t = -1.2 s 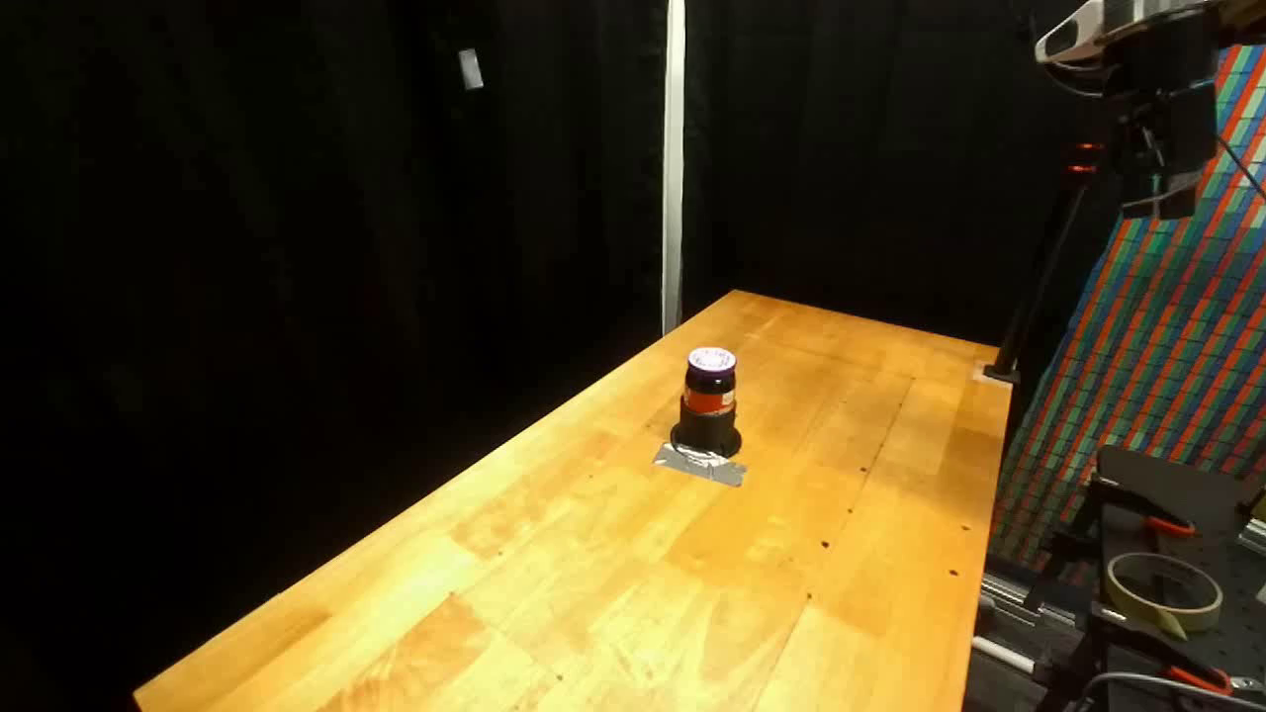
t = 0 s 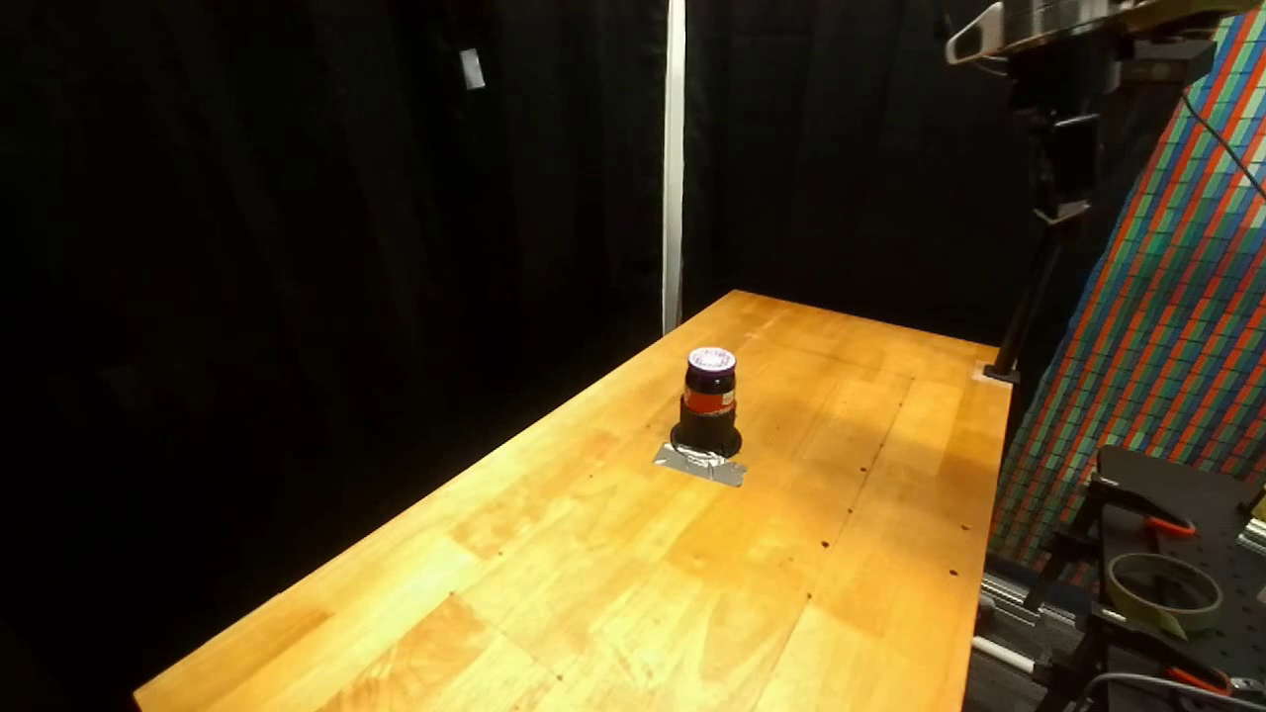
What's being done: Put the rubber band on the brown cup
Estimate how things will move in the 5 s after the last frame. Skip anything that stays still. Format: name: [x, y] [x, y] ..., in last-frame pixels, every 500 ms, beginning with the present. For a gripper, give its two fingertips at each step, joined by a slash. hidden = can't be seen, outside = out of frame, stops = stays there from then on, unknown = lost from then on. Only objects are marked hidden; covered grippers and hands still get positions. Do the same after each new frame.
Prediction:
thin rubber band: [1060, 212] [912, 262] [799, 301] [734, 326] [706, 340] [698, 349] [702, 359] [706, 369] [718, 372] [730, 377] [728, 379]
gripper: [1052, 219]/[1070, 239] [920, 257]/[914, 288] [800, 298]/[776, 326] [746, 318]/[716, 349] [720, 329]/[689, 360] [709, 337]/[679, 368] [712, 351]/[683, 383] [720, 355]/[692, 388] [742, 361]/[713, 392] [773, 369]/[745, 399] [765, 383]/[747, 401]

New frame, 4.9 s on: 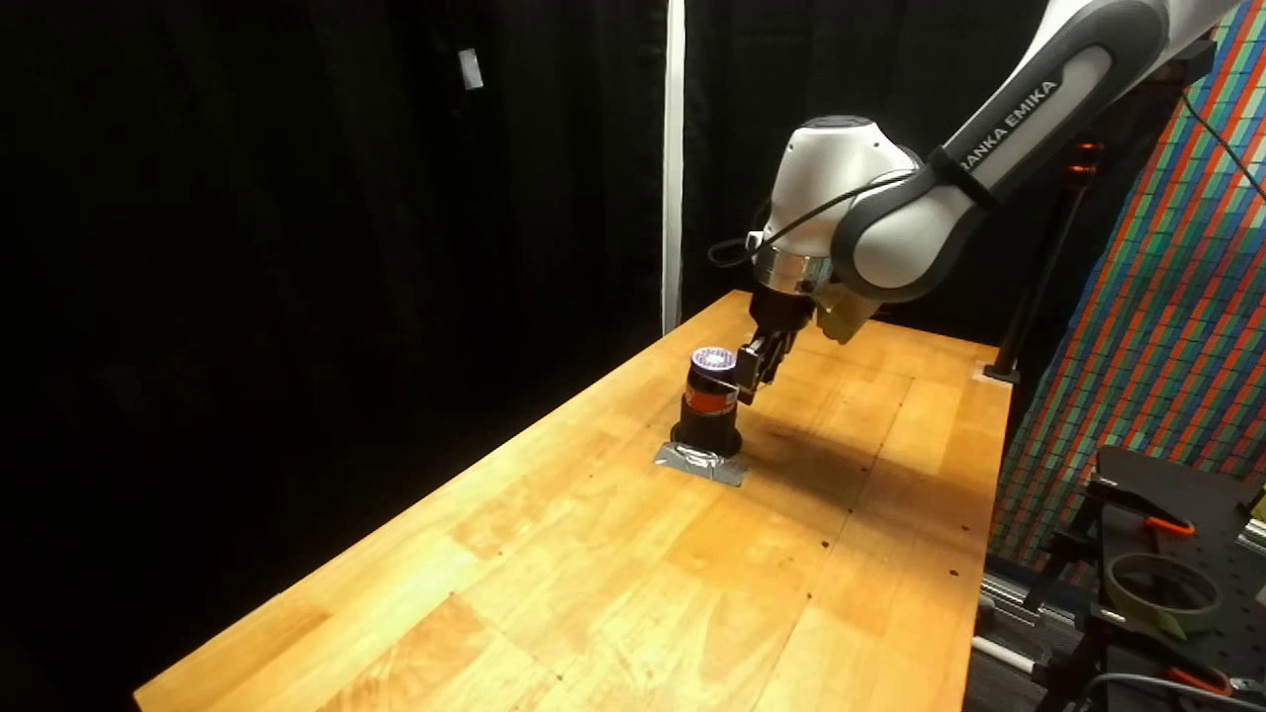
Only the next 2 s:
gripper: [765, 381]/[745, 401] [768, 386]/[765, 390] [768, 374]/[767, 377] [773, 374]/[773, 377] [774, 365]/[774, 368]

